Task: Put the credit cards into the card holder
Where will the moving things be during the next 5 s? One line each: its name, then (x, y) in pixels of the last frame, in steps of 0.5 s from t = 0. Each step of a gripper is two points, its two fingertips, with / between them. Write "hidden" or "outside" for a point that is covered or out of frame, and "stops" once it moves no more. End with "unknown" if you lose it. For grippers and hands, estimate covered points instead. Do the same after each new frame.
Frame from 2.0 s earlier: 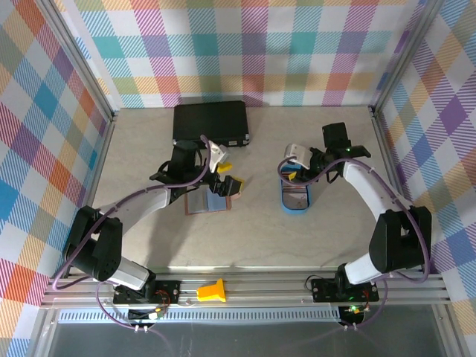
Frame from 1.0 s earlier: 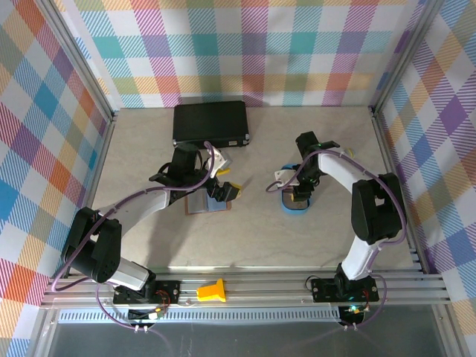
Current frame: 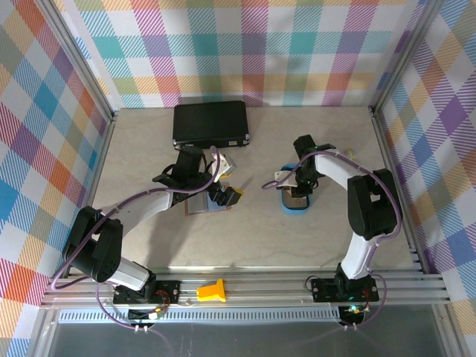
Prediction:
pale pink credit card: (295, 200) (295, 199) (296, 191) (295, 184) (291, 144) (278, 152) (262, 154) (256, 149) (255, 145) stops
robot's left gripper: (232, 175)/(242, 194) (232, 175)/(243, 194) (233, 177)/(243, 196) (233, 177)/(244, 197) (227, 166)/(244, 180) (230, 150)/(245, 146) (239, 150)/(247, 139) (246, 147)/(251, 138) (250, 142)/(250, 142) stops
robot's right gripper: (294, 195)/(294, 192) (294, 192)/(294, 192) (297, 188)/(297, 188) (298, 181)/(298, 181) (297, 143)/(297, 143) (284, 151)/(284, 151) (269, 154)/(269, 154) (263, 147)/(263, 147) (263, 140)/(264, 147) (271, 149)/(272, 156) (262, 145)/(262, 148)

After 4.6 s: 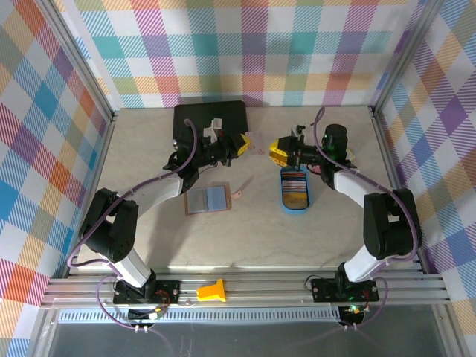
pale pink credit card: (254, 144) (254, 144) (249, 151) (225, 185) (217, 196) (214, 199) (213, 198) stops
robot's left gripper: (249, 141)/(249, 141) (249, 142)/(249, 142) (223, 162)/(229, 144) (173, 193)/(185, 176) (174, 204)/(185, 189) (177, 210)/(187, 197) (181, 206)/(191, 194) (185, 205)/(195, 193) stops
robot's right gripper: (269, 147)/(270, 154) (262, 145)/(262, 147) (261, 148)/(261, 148) (232, 187)/(232, 187) (223, 199)/(223, 199) (218, 202)/(218, 202) (215, 197)/(215, 197) stops

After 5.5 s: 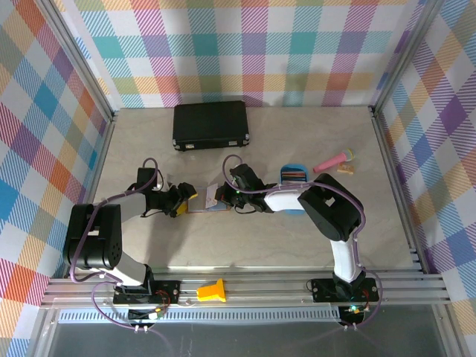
robot's right gripper: (216, 197)/(216, 197) (214, 198)/(214, 198) (212, 198)/(212, 198) (211, 199)/(211, 199) (208, 197)/(208, 197) (207, 201)/(211, 202) (209, 195)/(220, 196) (204, 186)/(215, 186) (204, 188)/(214, 188) stops

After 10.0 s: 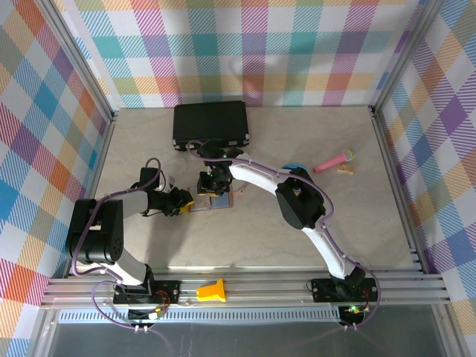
robot's right gripper: (203, 194)/(210, 194) (203, 196)/(211, 196) (201, 196)/(207, 197) (200, 197)/(205, 197) (198, 195)/(205, 195) (228, 177)/(237, 178) (245, 171)/(253, 173) (246, 177)/(253, 178) (241, 184)/(246, 185) (242, 186)/(243, 186) (248, 193)/(248, 193)

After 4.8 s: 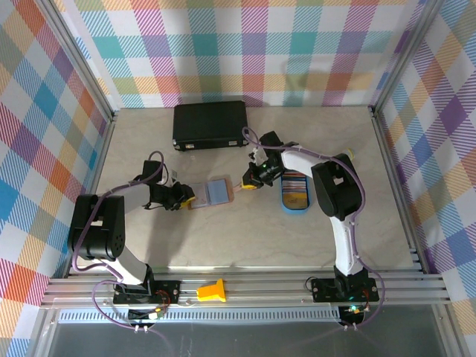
pale pink credit card: (198, 195) (205, 195) stops
brown card holder with clear sleeves: (210, 193) (217, 195) stops
robot's left gripper: (190, 201)/(194, 197) (188, 197)/(194, 192) (191, 197)/(197, 193) (197, 199)/(202, 195) (198, 197)/(204, 193) (200, 199)/(205, 195) (200, 199)/(205, 196) (200, 199)/(205, 196) (200, 199)/(204, 196) (198, 198)/(201, 196) (200, 195)/(200, 195)
robot's right gripper: (243, 188)/(243, 188) (252, 195)/(252, 195) (253, 191)/(255, 191) (236, 183)/(249, 182) (222, 193)/(236, 192) (223, 191)/(237, 191) (220, 193)/(235, 193) (211, 192)/(224, 195) (205, 190)/(217, 194) stops

